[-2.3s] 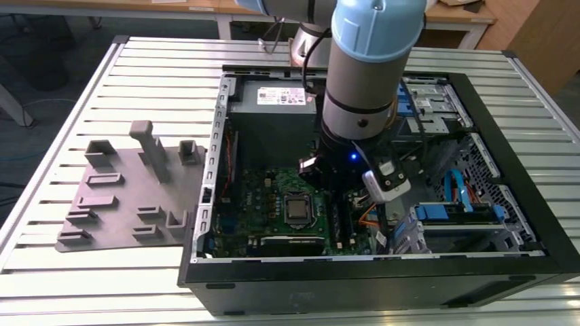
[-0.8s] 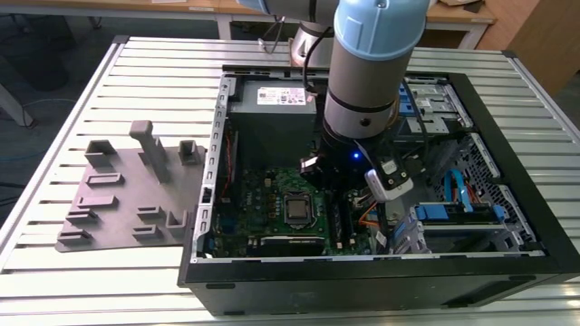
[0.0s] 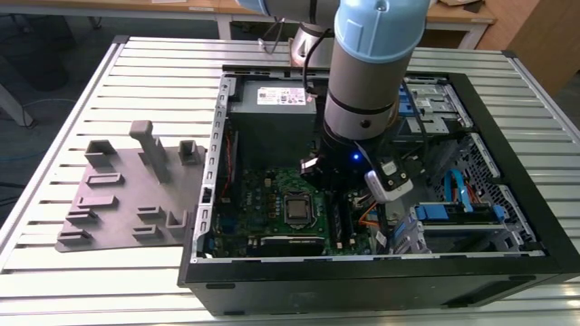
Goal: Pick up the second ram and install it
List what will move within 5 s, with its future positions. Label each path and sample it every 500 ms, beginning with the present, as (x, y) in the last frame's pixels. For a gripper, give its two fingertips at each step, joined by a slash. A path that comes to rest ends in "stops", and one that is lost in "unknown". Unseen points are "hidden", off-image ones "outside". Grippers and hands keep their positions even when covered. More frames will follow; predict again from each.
gripper: (336, 201)/(336, 201) (336, 202)/(335, 202) (335, 203)/(335, 203) (335, 203)/(335, 203) (335, 203)/(335, 203) (339, 203)/(331, 203) (340, 202)/(331, 202) (341, 198)/(333, 198) (343, 193)/(334, 193) (344, 190)/(335, 190) (340, 188)/(340, 188)

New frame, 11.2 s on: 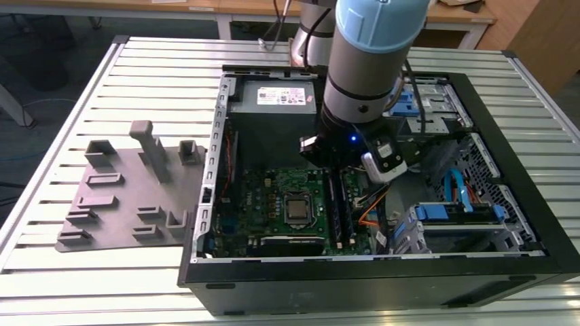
gripper: (334, 175)/(334, 175) (333, 174)/(333, 174) (332, 175)/(332, 175) (331, 176)/(331, 176) (332, 175)/(332, 175) (333, 171)/(333, 171) (334, 169)/(334, 169) (335, 174)/(335, 174) (336, 182)/(336, 182) (337, 190)/(337, 190) (338, 201)/(338, 201)

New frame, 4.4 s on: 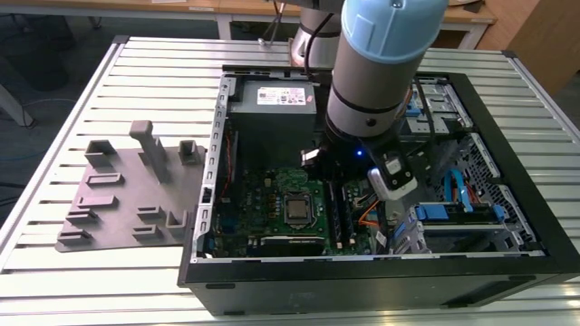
gripper: (337, 189)/(337, 189) (338, 199)/(338, 199) (339, 208)/(339, 208) (339, 214)/(339, 214) (338, 216)/(338, 216) (338, 218)/(338, 218) (338, 218)/(338, 218) (338, 219)/(338, 219) (339, 216)/(339, 216) (337, 206)/(337, 206) (336, 196)/(336, 196)

